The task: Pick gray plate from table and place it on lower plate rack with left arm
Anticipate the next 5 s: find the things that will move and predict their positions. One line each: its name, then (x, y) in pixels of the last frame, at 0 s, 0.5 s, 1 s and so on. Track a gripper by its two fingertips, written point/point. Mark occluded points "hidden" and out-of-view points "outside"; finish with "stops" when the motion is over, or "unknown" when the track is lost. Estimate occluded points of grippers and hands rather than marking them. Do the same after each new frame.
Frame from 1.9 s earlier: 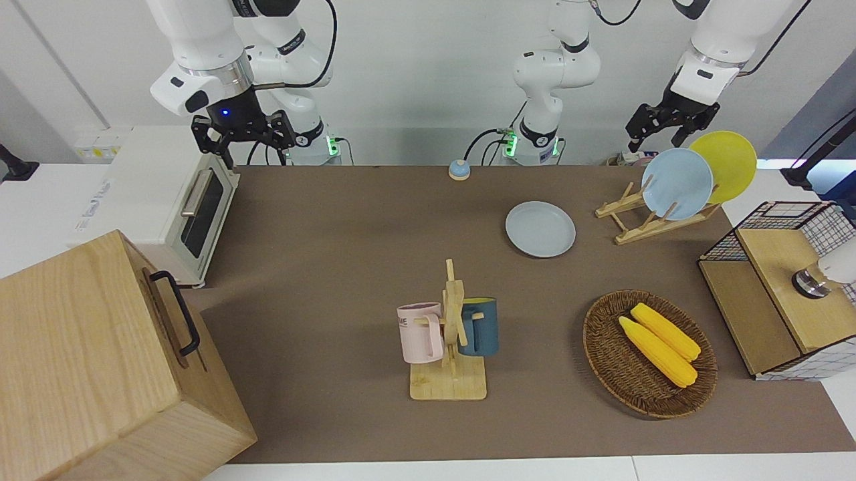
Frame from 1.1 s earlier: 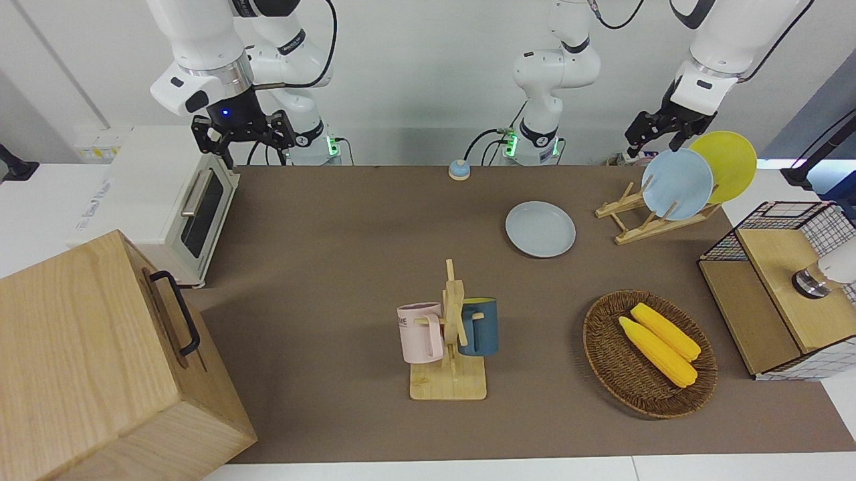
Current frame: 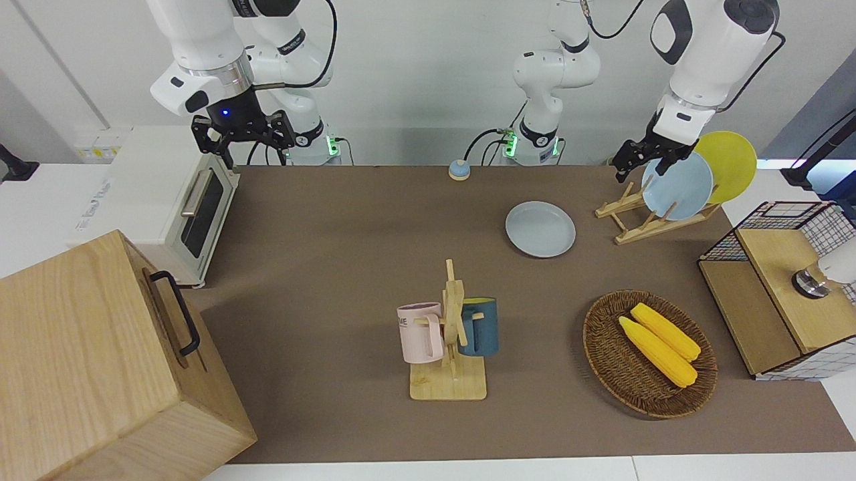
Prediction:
robot's left gripper: (616, 186)/(651, 178) (611, 191)/(646, 182) (592, 208)/(626, 200) (583, 210)/(615, 203) (571, 214)/(601, 207) (561, 218)/(589, 211) (561, 224)/(579, 219) (569, 222)/(570, 222) (570, 222)/(570, 222) (573, 223)/(573, 223) (587, 215)/(588, 215)

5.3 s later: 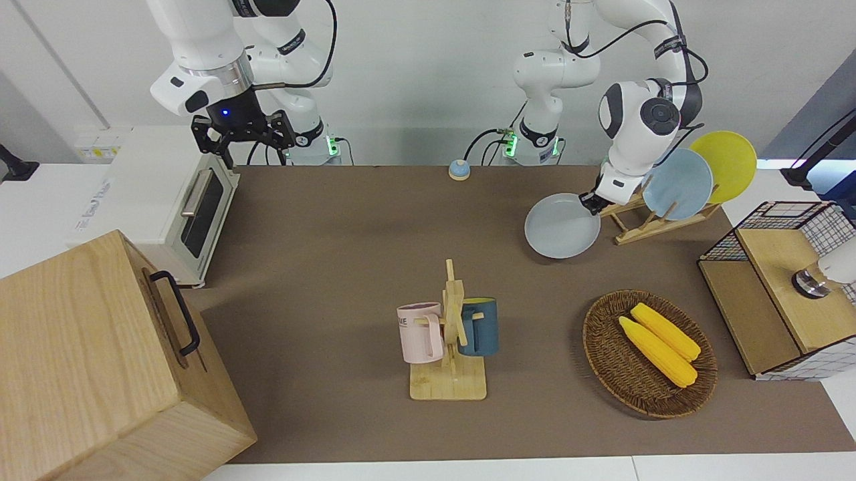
gray plate: (562, 226) (603, 205) (640, 186) (648, 187) (645, 194) (640, 198) stops
robot's left gripper: (597, 210)/(598, 210) (628, 191)/(628, 191) (666, 163)/(666, 162) (676, 155)/(676, 155) (670, 165)/(670, 165) (656, 172)/(656, 172) (649, 177)/(658, 167) (621, 194)/(648, 167) (601, 191)/(633, 168) (622, 171)/(658, 162) (619, 157)/(658, 159)

